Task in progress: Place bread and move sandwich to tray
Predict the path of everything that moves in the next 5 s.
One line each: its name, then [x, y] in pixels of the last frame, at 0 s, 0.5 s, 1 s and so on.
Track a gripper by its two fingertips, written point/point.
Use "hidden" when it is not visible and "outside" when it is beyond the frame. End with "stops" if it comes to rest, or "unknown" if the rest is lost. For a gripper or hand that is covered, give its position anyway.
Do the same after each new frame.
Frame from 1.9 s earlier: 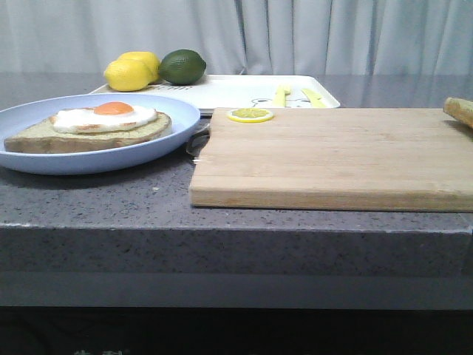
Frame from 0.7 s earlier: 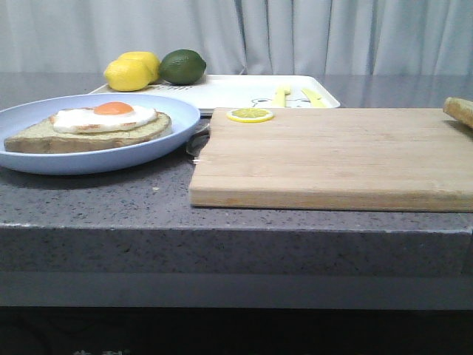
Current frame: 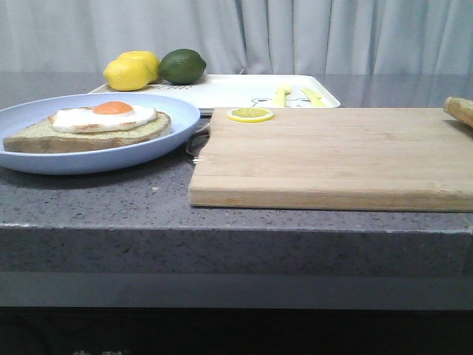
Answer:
plain bread slice: [462, 112] [462, 112] [462, 112] [462, 112] [462, 112] [462, 111] [462, 110] [457, 108] [405, 11] [142, 16] [86, 41]
robot's right gripper: outside outside outside outside outside outside outside outside outside outside [180, 28]/[184, 34]

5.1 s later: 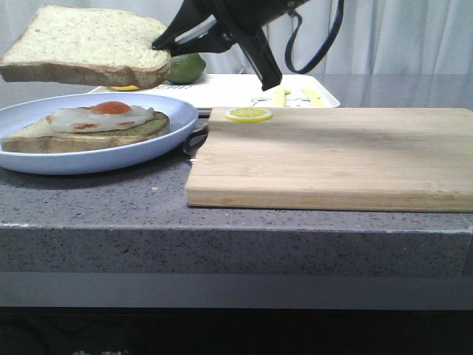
plain bread slice: [86, 48] [83, 89] [80, 102] stops
robot's left gripper: outside outside outside outside outside outside outside outside outside outside outside/[28, 148]
robot's right gripper: [182, 35]/[186, 41] [175, 73]/[180, 81] [166, 64]/[183, 89] [251, 20]/[264, 38] outside outside outside outside stops

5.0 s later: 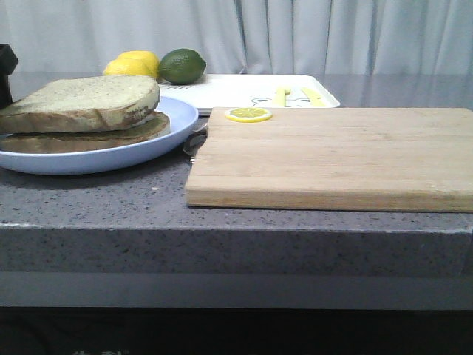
plain bread slice: [80, 105] [69, 105] [76, 95] [103, 33] [147, 16] [185, 41] [202, 62] [204, 67] stops
light blue plate: [89, 135] [78, 135] [83, 127] [104, 60] [148, 40] [188, 61] [206, 81] [208, 86] stops
bread slice with fried egg: [89, 131] [77, 132] [81, 124] [103, 59] [148, 40] [190, 63] [207, 82] [208, 85] stops
robot's left gripper: outside/[28, 148] outside/[18, 154] [10, 126]/[14, 125] [18, 41]/[21, 40] [99, 21]/[101, 21] [160, 66]/[161, 65] [168, 80]/[170, 80] [162, 81]/[176, 72] [162, 15]/[163, 14] [152, 8]/[152, 8] outside

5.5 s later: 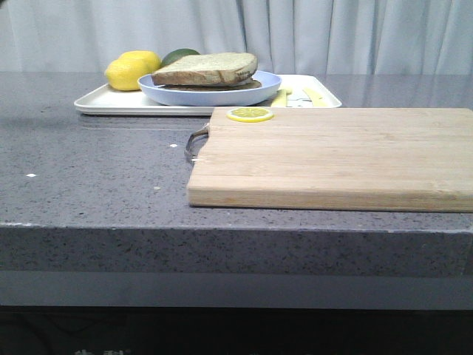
robot's left gripper: [20, 14]/[20, 14] outside outside outside outside outside outside stops

